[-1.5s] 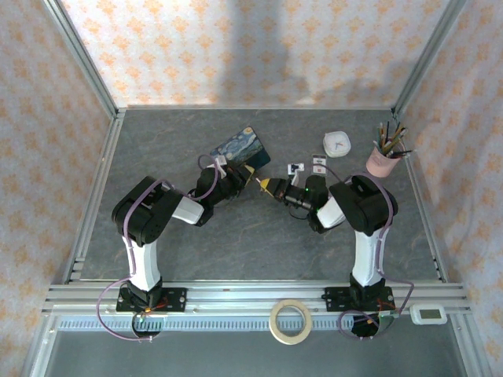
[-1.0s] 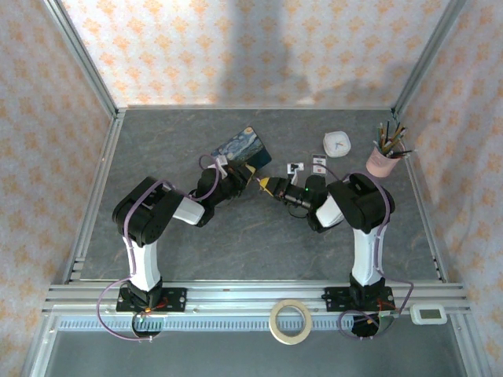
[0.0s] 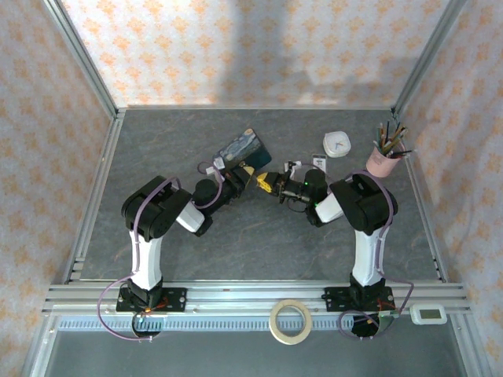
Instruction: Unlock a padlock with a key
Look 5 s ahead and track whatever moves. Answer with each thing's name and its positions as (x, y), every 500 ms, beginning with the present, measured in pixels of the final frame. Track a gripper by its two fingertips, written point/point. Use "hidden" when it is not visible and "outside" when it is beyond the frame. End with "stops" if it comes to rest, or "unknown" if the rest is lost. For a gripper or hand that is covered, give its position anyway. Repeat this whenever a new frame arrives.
blue Starry Night tin box: (243, 156) (242, 156) (241, 156) (239, 159) (238, 163) stops
small keys with dark fob: (255, 181) (255, 182) (255, 183) (253, 188) (250, 195) (250, 198) (250, 198) (248, 199) (248, 199) (250, 199) (253, 197)
robot's left gripper: (257, 172)/(258, 171) (255, 170)/(255, 169) (255, 174)/(255, 174) (255, 178)/(255, 178) (252, 186)/(253, 186) (231, 187)/(239, 182) (204, 180)/(213, 172) (208, 182)/(215, 175) (208, 182)/(215, 174) (208, 182)/(215, 174) (210, 162)/(218, 155)
robot's right gripper: (257, 180)/(257, 180) (254, 179)/(254, 179) (257, 179)/(256, 182) (272, 177)/(276, 180) (278, 186)/(285, 186) (250, 185)/(260, 180) (233, 196)/(243, 188) (236, 194)/(244, 187) (238, 194)/(244, 189) (243, 191)/(244, 190) (248, 188)/(249, 187)

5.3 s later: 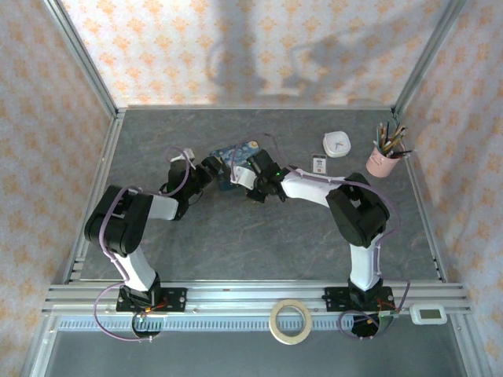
robot's left gripper: (216, 165)/(224, 159) (223, 161)/(230, 156) (220, 157)/(226, 151) (181, 153)/(193, 145) (163, 171)/(179, 158) (160, 174)/(176, 160) (145, 176)/(166, 161) (133, 179)/(158, 166) (138, 177)/(163, 168) (141, 177)/(168, 170) (139, 174)/(167, 167)
robot's right gripper: (247, 189)/(247, 188) (238, 186)/(238, 185) (235, 186)/(235, 185) (242, 189)/(243, 188) (248, 220)/(249, 219) (241, 220)/(249, 215) (268, 165)/(283, 160) (331, 170)/(346, 168) (334, 169)/(361, 169) (340, 174)/(368, 176) (339, 173)/(367, 175)

